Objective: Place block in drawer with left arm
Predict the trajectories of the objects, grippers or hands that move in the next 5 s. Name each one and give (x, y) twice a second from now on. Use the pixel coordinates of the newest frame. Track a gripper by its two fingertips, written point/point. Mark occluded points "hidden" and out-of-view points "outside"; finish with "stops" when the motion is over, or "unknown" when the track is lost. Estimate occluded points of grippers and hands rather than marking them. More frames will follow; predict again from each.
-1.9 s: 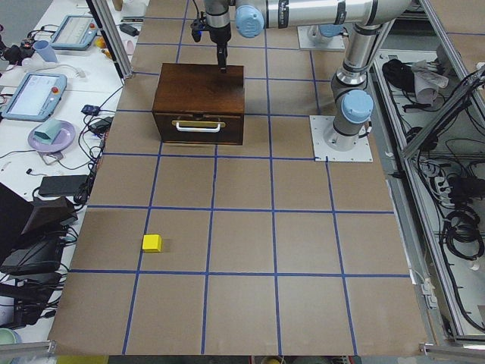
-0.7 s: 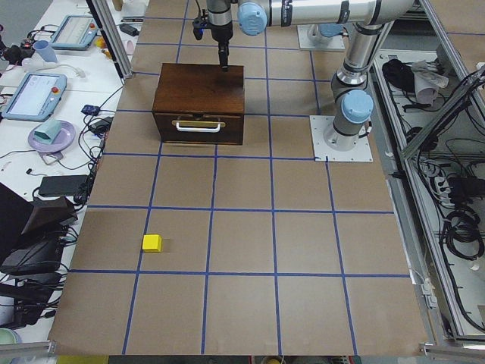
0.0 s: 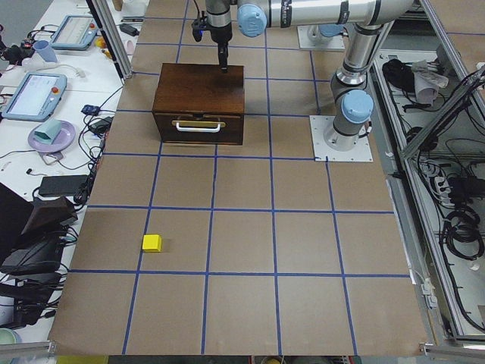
robot's left gripper: (225, 73)/(226, 58) (225, 73)/(225, 58) (224, 76)/(224, 61) (218, 90)/(217, 73) (212, 113)/(210, 95) (202, 137)/(201, 117) (196, 144)/(196, 124) (197, 148)/(197, 128) (197, 150)/(199, 129) stops

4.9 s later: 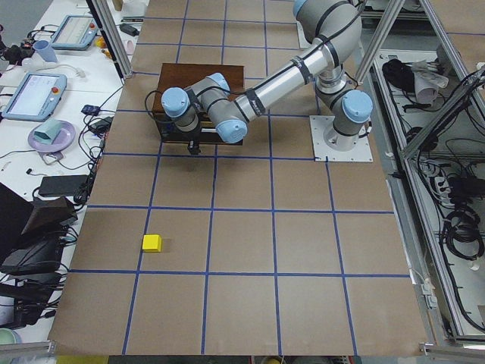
wooden drawer with white handle: (199, 115) (199, 116) (199, 117) (199, 119) (198, 120) (198, 122) (198, 123) (198, 125) stops
robot's left gripper: (199, 151)/(200, 131) (198, 151)/(201, 131) (197, 152)/(201, 132) (195, 155)/(200, 134) (193, 157)/(199, 137) (192, 160)/(197, 139) (190, 162)/(196, 141) (189, 163)/(195, 142) (187, 164)/(193, 144) (187, 166)/(193, 146) (185, 168)/(192, 147)

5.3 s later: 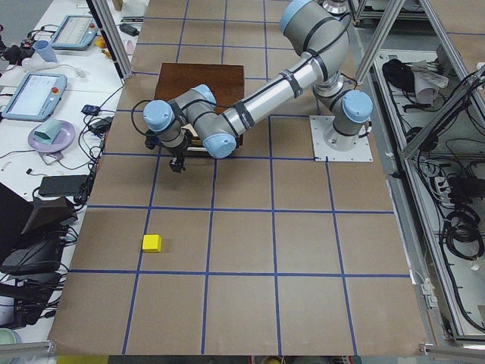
robot's left gripper: (184, 169)/(191, 148) (183, 169)/(189, 148) (182, 170)/(189, 150) (182, 174)/(190, 153) (180, 175)/(188, 155) (179, 177)/(187, 157) (178, 178)/(186, 157) (177, 179)/(186, 158) (179, 176)/(187, 156) (179, 175)/(188, 153) (171, 189)/(179, 167)

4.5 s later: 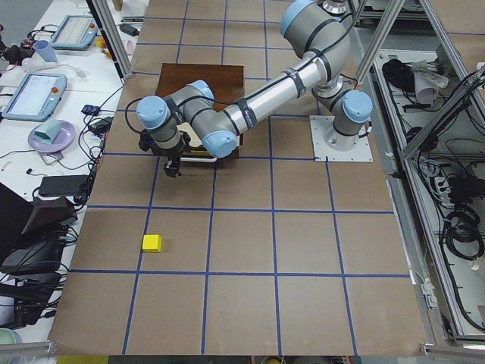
yellow block: (152, 243) (152, 243) (152, 243) (152, 243) (152, 243) (152, 243) (152, 244) (152, 245) (152, 228) (151, 205) (157, 180)
robot's left gripper: (180, 174)/(188, 153) (172, 187)/(180, 165) (164, 215)/(171, 192) (159, 229)/(166, 206) (151, 240)/(158, 217) (147, 251)/(154, 228) (148, 255)/(155, 232) (149, 256)/(155, 235) (148, 250)/(152, 237) (148, 221)/(152, 207) (152, 180)/(156, 166)

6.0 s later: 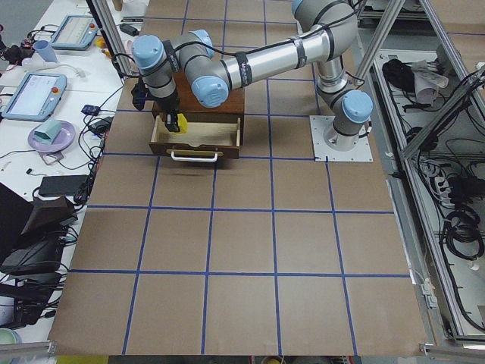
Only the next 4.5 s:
yellow block: (178, 124) (181, 127) (184, 131) (186, 135) stops
robot's left gripper: (178, 131)/(179, 119) (182, 132)/(182, 121) (184, 141)/(185, 130) (185, 142)/(187, 131) (182, 142)/(185, 123) (186, 125)/(185, 106) (190, 96)/(191, 79) (204, 74)/(205, 59) (216, 70)/(218, 55) (224, 72)/(225, 57)

